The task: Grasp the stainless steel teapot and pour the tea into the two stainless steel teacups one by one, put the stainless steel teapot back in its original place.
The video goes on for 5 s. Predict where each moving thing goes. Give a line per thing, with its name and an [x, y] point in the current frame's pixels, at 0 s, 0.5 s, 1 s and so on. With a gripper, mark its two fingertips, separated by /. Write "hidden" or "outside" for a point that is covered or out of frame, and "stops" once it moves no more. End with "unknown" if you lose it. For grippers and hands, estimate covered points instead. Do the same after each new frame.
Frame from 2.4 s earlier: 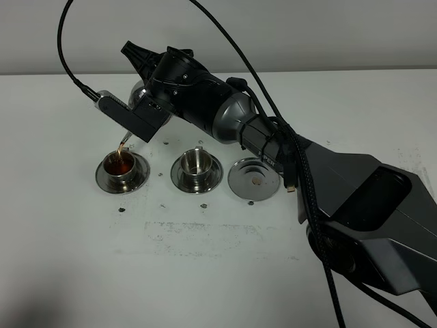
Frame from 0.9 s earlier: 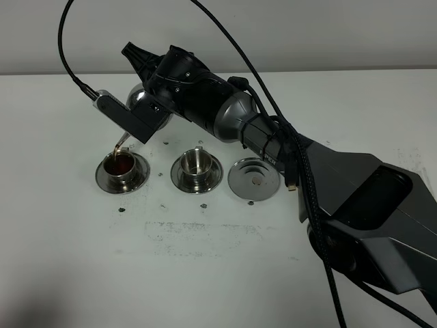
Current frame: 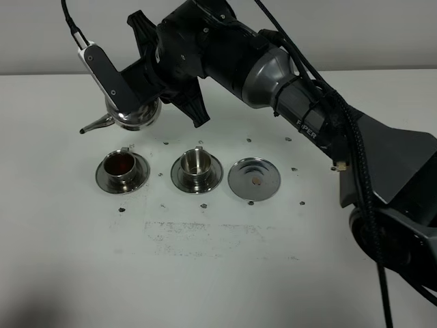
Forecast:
stainless steel teapot: [130, 108] [126, 167] [122, 197] [127, 202] [142, 152] [194, 124] [223, 113] [234, 114] [238, 124] [236, 119] [235, 114]
black robot gripper: [167, 103]/[164, 96] [164, 173]/[164, 166] [159, 210]/[161, 203] [163, 217]/[166, 209] [181, 167]/[183, 160] [232, 131]/[232, 124] [258, 111]/[255, 104] [265, 106]/[261, 100] [266, 113]/[262, 107] [262, 107]/[258, 101] [260, 101]/[256, 96]

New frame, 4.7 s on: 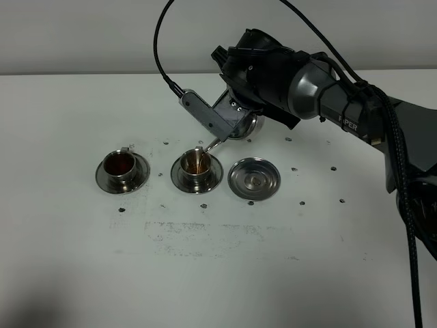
stainless steel teapot: [237, 117] [235, 113] [233, 110] [231, 107] [230, 105] [230, 103] [229, 102] [226, 100] [222, 96] [219, 91] [220, 89]
black robot gripper: [262, 105]/[258, 99] [258, 99]/[254, 94] [255, 96]/[251, 90] [253, 93]/[249, 88] [251, 91]/[247, 87] [250, 90]/[246, 85] [250, 89]/[245, 84] [250, 88]/[246, 83] [252, 88]/[248, 82] [254, 90]/[253, 84] [258, 104]/[260, 97]

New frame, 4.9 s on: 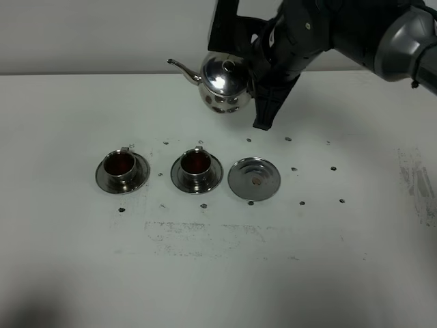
stainless steel teapot: [220, 83] [222, 120] [214, 166] [206, 198] [222, 176] [239, 152] [254, 158] [256, 162] [256, 164] stops
black robot gripper: [259, 96]/[261, 90] [254, 144]/[258, 138] [241, 197]/[246, 191] [231, 227]/[237, 222] [246, 206]/[251, 201] [261, 183]/[267, 177] [274, 187]/[279, 183] [276, 190]/[281, 185] [275, 191]/[284, 184] [274, 186]/[289, 174] [291, 147]/[306, 136]

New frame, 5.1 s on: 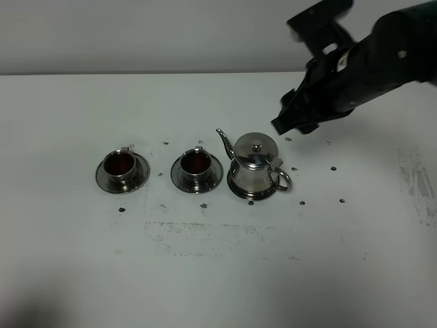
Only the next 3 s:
black robot gripper: [299, 134]/[314, 123] [351, 102]/[365, 89] outside outside outside outside outside

